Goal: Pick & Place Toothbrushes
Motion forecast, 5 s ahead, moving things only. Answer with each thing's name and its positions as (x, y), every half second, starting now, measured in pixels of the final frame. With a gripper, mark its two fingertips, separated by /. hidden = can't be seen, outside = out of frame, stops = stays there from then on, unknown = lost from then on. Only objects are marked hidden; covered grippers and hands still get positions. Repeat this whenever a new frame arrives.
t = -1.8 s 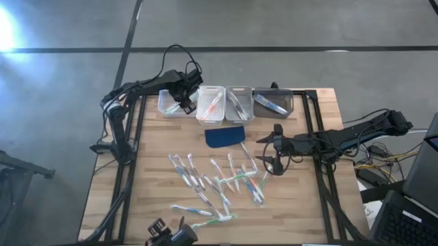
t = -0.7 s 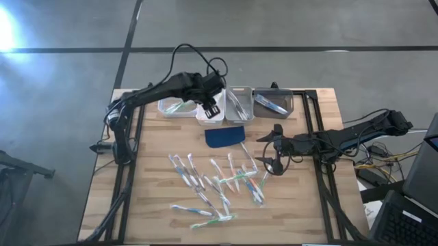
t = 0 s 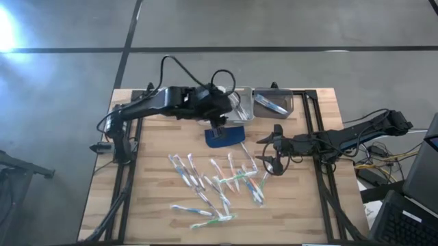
robot's left gripper: (224, 109)/(227, 116) (214, 126)/(215, 135) (198, 152)/(199, 161) (187, 159)/(188, 167) (174, 156)/(176, 164) (165, 149)/(167, 156) (166, 144)/(166, 149) (170, 143)/(168, 147) (171, 137)/(168, 143) (173, 140)/(169, 146) (172, 148)/(168, 154)

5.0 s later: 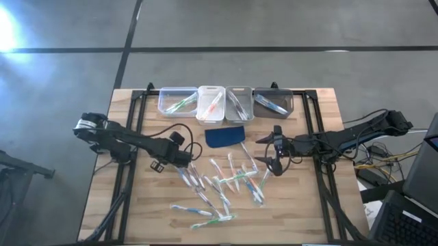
wrapped blue toothbrush: (180, 171) (180, 171) (181, 170) (182, 170) (184, 170) (186, 171) (200, 163) (218, 154) (233, 146) (239, 143) (243, 142)
robot's left gripper: (172, 148)/(168, 154) (175, 155)/(171, 161) (173, 156)/(169, 161) (172, 158)/(170, 161) (170, 159)/(168, 161) (173, 159)/(171, 161) (189, 148)/(187, 149) (215, 140)/(213, 140) (233, 130)/(231, 130) (241, 130)/(239, 129) (246, 127)/(244, 126)
robot's right gripper: (254, 157)/(255, 143) (254, 158)/(256, 142) (254, 157)/(256, 143) (254, 157)/(255, 144) (255, 156)/(255, 145) (255, 155)/(255, 145) (254, 156)/(255, 145) (254, 156)/(256, 144) (254, 155)/(256, 145) (251, 156)/(253, 146) (246, 160)/(247, 150)

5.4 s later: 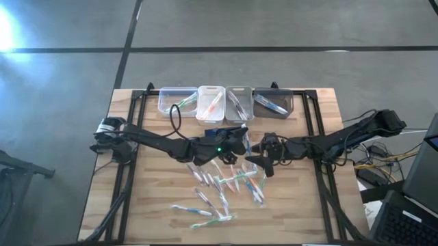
wrapped blue toothbrush: (247, 141) (248, 141) (249, 141) (249, 141) (248, 139) (247, 133) (248, 121) (261, 95) (276, 82) (272, 84) (271, 90)
robot's left gripper: (246, 127)/(245, 126) (246, 127)/(245, 126) (248, 128)/(245, 128) (249, 127)/(244, 128) (233, 113)/(231, 119) (213, 117)/(215, 126) (200, 139)/(203, 150) (199, 141)/(201, 152) (203, 137)/(206, 149) stops
robot's right gripper: (245, 157)/(246, 150) (245, 155)/(245, 151) (245, 151)/(245, 151) (245, 151)/(245, 151) (245, 148)/(245, 147) (245, 141)/(245, 141) (242, 131)/(242, 131) (263, 105)/(263, 105) (281, 96)/(282, 95) (280, 94)/(280, 94) (279, 98)/(279, 97)

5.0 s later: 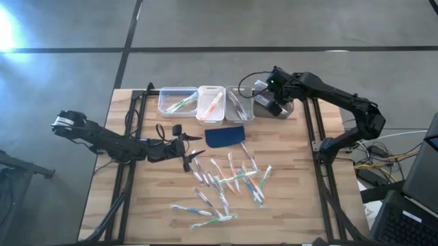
wrapped blue toothbrush: (271, 90) (273, 94) (274, 97) (272, 98) (272, 99) (272, 101) stops
robot's right gripper: (279, 98)/(279, 98) (280, 101)/(281, 100) (279, 104)/(280, 104) (277, 105)/(277, 105) (277, 104)/(278, 104) (277, 109)/(277, 109) (276, 108)/(276, 108) (275, 109)/(276, 107) (274, 109)/(277, 105) (268, 104)/(272, 100) (261, 98)/(264, 95)

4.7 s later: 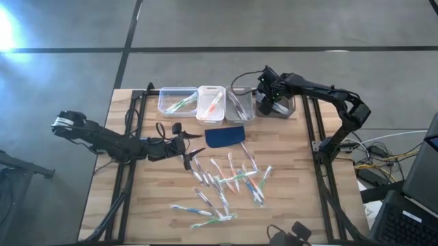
robot's left gripper: (202, 136)/(206, 147) (202, 136)/(206, 147) (202, 136)/(206, 147) (202, 136)/(206, 147) (201, 139)/(204, 150) (192, 145)/(191, 156) (189, 151)/(183, 161) (185, 152)/(180, 160) (183, 152)/(178, 158) (182, 153)/(179, 157) (181, 153)/(180, 154)
robot's right gripper: (266, 102)/(269, 98) (260, 98)/(261, 96) (254, 111)/(257, 107) (250, 131)/(253, 125) (249, 146)/(252, 138) stops

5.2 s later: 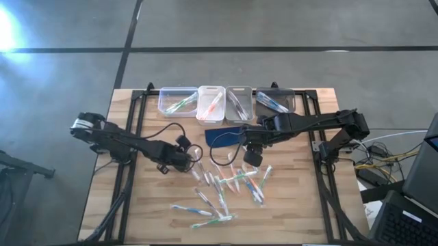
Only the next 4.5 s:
wrapped gray toothbrush: (190, 166) (188, 168) (191, 165) (198, 155) (210, 147) (220, 140) (224, 139) stops
robot's left gripper: (181, 153)/(180, 154) (179, 154)/(179, 154) (184, 151)/(184, 151) (192, 140)/(192, 140) (202, 135)/(202, 135) (211, 128)/(211, 128) (215, 128)/(215, 128) (215, 128)/(215, 128) (215, 128)/(215, 128) (213, 123)/(212, 128)
robot's right gripper: (249, 146)/(251, 140) (249, 147)/(252, 140) (251, 150)/(253, 143) (246, 157)/(248, 149) (235, 161)/(237, 152) (233, 162)/(235, 152) (231, 157)/(233, 149) (232, 153)/(233, 150) (234, 150)/(234, 149) (239, 150)/(239, 149)

